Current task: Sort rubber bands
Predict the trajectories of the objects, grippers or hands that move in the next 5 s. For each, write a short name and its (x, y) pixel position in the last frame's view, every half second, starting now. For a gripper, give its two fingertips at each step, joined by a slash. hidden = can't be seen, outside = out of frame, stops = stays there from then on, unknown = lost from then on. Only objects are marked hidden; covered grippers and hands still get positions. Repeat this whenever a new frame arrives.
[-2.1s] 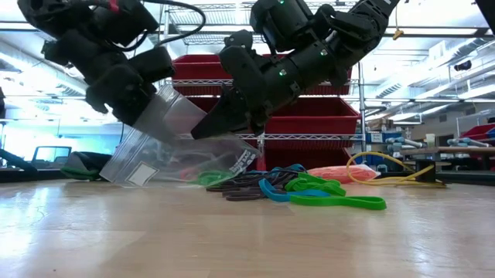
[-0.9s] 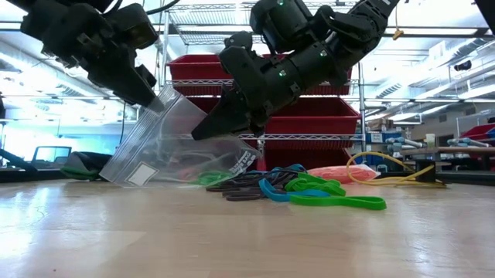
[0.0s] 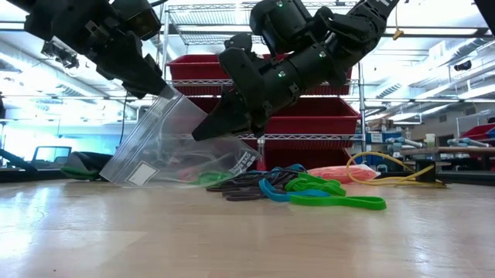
robot's left gripper: (172, 94)/(168, 90) (171, 99)/(167, 95) (171, 102)/(167, 99) (167, 99)/(162, 95) (171, 70)/(166, 64) (174, 95)/(170, 91) (175, 96)/(171, 93) (178, 92)/(174, 88) (178, 93)/(175, 89) (175, 98)/(171, 95) (175, 91)/(172, 88)

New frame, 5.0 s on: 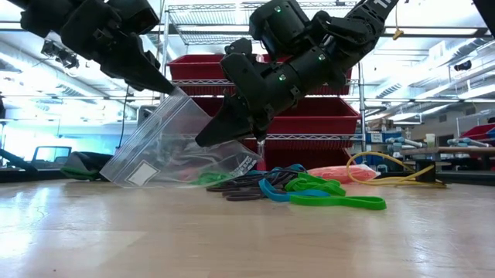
clear plastic zip bag: (178, 150) (178, 150) (178, 150) (178, 150) (178, 150) (178, 150) (177, 150) (178, 151) (180, 152) (184, 153) (192, 143)
robot's left gripper: (175, 91)/(172, 88) (169, 91)/(165, 87) (169, 92)/(164, 87) (171, 102)/(167, 98) (168, 104)/(164, 101) (168, 106)/(165, 103) (168, 110)/(164, 108) (171, 120)/(168, 119) (170, 125)/(167, 124) (180, 142)/(176, 141) (190, 145)/(190, 144)

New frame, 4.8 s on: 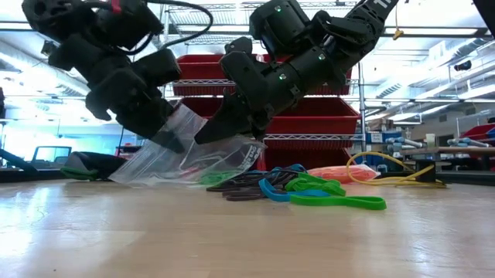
clear plastic zip bag: (186, 153) (200, 128) (199, 63) (197, 31) (195, 50) (192, 70) (196, 79) (205, 82) (214, 85) (215, 82) (213, 79)
robot's left gripper: (183, 151)/(182, 151) (198, 111)/(198, 111) (205, 22)/(204, 22) (208, 72)/(208, 72) (231, 29)/(231, 28) (204, 36)/(204, 35) (203, 40)/(203, 39) (200, 52)/(200, 51) (203, 45)/(203, 44) (205, 40)/(205, 39) (210, 29)/(210, 28)
robot's right gripper: (197, 141)/(197, 141) (198, 118)/(198, 118) outside/(203, 0) outside outside outside (205, 28)/(206, 28) (199, 27)/(200, 27) (196, 13)/(198, 14) outside (197, 15)/(199, 14)

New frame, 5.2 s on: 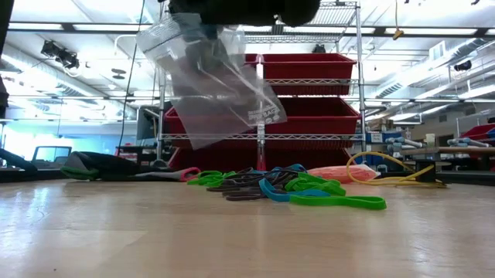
clear plastic zip bag: (213, 79) (208, 68) (210, 59) (222, 52) (216, 39) (203, 64) (191, 89) (179, 81) (187, 80) (196, 93) (221, 69)
robot's left gripper: (210, 30)/(210, 29) (217, 22)/(217, 21) (221, 27)/(221, 27) (239, 21)/(239, 20) (225, 6)/(225, 5) (233, 52)/(233, 52) (222, 74)/(220, 73) (207, 81)/(202, 81) (215, 81)/(210, 82) (222, 79)/(217, 80) (241, 29)/(234, 27)
robot's right gripper: (204, 28)/(205, 27) (218, 49)/(218, 49) (215, 35)/(215, 33) (221, 47)/(219, 39) (224, 51)/(224, 50) (217, 52)/(217, 52) (203, 29)/(203, 29) (208, 25)/(208, 25) (214, 29)/(214, 29) (224, 51)/(224, 51) (226, 56)/(226, 56)

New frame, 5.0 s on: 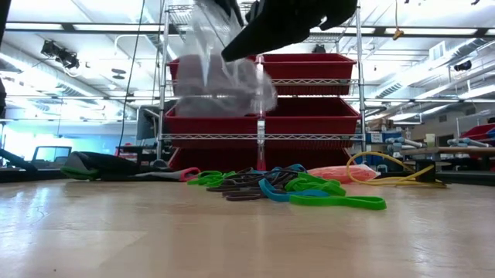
clear plastic zip bag: (221, 69) (199, 98) (198, 90) (198, 81) (200, 75) (201, 71) (205, 78) (213, 92) (215, 100) (214, 106) (215, 98)
robot's left gripper: (241, 29)/(234, 27) (219, 12)/(210, 4) (210, 26)/(202, 18) outside outside outside outside outside (175, 16)/(169, 3) (172, 60)/(171, 48) (175, 46)/(172, 31)
robot's right gripper: (226, 56)/(226, 56) (223, 54)/(223, 54) (220, 53)/(220, 53) (211, 40)/(211, 40) (215, 42)/(215, 42) (215, 33)/(215, 33) (215, 34)/(215, 34) (229, 59)/(229, 59) (246, 65)/(246, 65) (253, 73)/(253, 73) (249, 72)/(249, 72)

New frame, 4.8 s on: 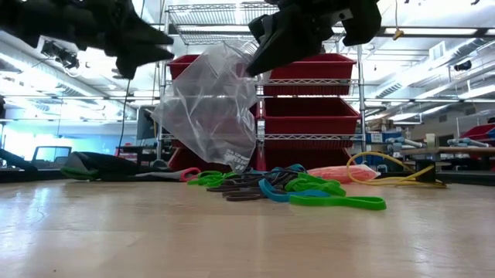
clear plastic zip bag: (210, 105) (221, 88) (232, 72) (236, 63) (237, 57) (225, 70) (205, 97) (184, 124) (171, 116) (167, 115) (169, 111)
robot's left gripper: (174, 54)/(173, 40) (188, 39)/(179, 33) (215, 34)/(197, 31) (235, 30)/(212, 26) (220, 15)/(206, 12) (217, 44)/(217, 44) (203, 65)/(203, 65) (167, 104)/(167, 104) (146, 97)/(146, 97) (140, 95)/(140, 95) (144, 85)/(144, 85)
robot's right gripper: (249, 72)/(249, 72) (256, 58)/(256, 58) (280, 32)/(280, 32) (288, 30)/(288, 30) (283, 33)/(283, 33) (269, 45)/(266, 45) (271, 41)/(268, 46) (302, 94)/(300, 97) (321, 161)/(320, 163) (318, 161)/(317, 163) (310, 194)/(311, 193)

